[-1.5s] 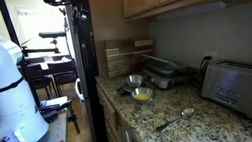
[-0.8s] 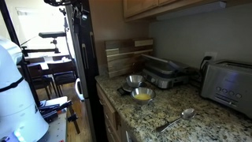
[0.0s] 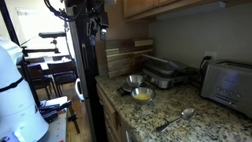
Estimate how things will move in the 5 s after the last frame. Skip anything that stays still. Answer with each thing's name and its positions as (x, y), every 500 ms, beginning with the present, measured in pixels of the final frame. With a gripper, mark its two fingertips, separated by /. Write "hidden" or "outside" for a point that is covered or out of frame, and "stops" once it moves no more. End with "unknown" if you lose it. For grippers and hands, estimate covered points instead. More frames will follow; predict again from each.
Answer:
black robot gripper: (93, 45)/(103, 40) (98, 52)/(109, 48) (102, 58)/(114, 56) (108, 64)/(121, 63) (129, 80)/(146, 82) (139, 90)/(157, 96) (148, 95)/(166, 103) (156, 101)/(175, 110) (165, 106)/(184, 118) (168, 109)/(186, 122) (171, 112)/(188, 126)

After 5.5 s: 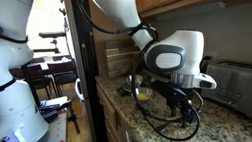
metal spoon: (177, 120) (177, 120) (176, 119) (174, 110) (163, 97) (151, 92) (145, 91) (144, 92) (143, 94) stops
black robot gripper: (173, 116)/(185, 127) (175, 120)/(179, 123) (173, 120)/(176, 122) (171, 110)/(174, 112) (161, 99)/(163, 100) (149, 95)/(152, 96) (143, 94)/(145, 95) (142, 95)/(144, 95) (141, 96)/(144, 97) stops

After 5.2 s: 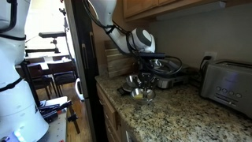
metal spoon: (144, 95) (145, 94) (146, 95) (146, 96) (145, 96) (143, 97) (143, 97) (143, 98) (143, 98) (145, 99) (146, 99)

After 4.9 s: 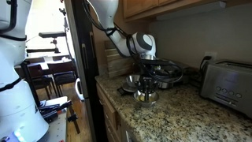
metal spoon: (146, 99) (146, 99) (147, 98) (147, 97) (148, 95) (147, 96) (146, 92) (146, 83) (142, 80) (137, 77) (137, 77)
black robot gripper: (145, 101)/(148, 101) (145, 101)/(148, 101) (145, 100)/(148, 100) (146, 98)/(149, 98) (146, 97)/(149, 97) (145, 98)/(148, 98) (145, 94)/(148, 94) (145, 85)/(148, 85) (141, 82)/(144, 81) (137, 79)/(139, 79) (138, 78)/(140, 78)

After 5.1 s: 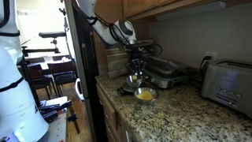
metal spoon: (137, 77) (142, 78) (145, 78) (143, 79) (142, 77) (142, 73) (141, 70) (143, 68) (144, 66) (145, 67) (145, 70)
black robot gripper: (138, 78)/(141, 78) (142, 79)/(144, 78) (145, 79)/(147, 78) (143, 79)/(145, 78) (142, 77)/(144, 76) (142, 73)/(144, 72) (142, 70)/(143, 68) (143, 67)/(144, 66) (145, 66)/(145, 64) (146, 66)/(146, 65) (145, 70)/(146, 69)

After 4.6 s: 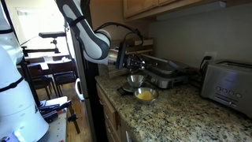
metal spoon: (145, 67) (145, 70) (145, 74) (147, 77) (151, 78) (156, 82) (163, 92) (169, 101) (174, 110) (175, 116) (175, 119)
black robot gripper: (146, 66)/(146, 65) (145, 71)/(146, 70) (145, 76)/(147, 74) (146, 79)/(148, 78) (150, 80)/(152, 80) (155, 84)/(157, 84) (161, 93)/(163, 94) (167, 103)/(169, 104) (172, 112)/(174, 113) (173, 118)/(176, 119) (171, 120)/(177, 122)

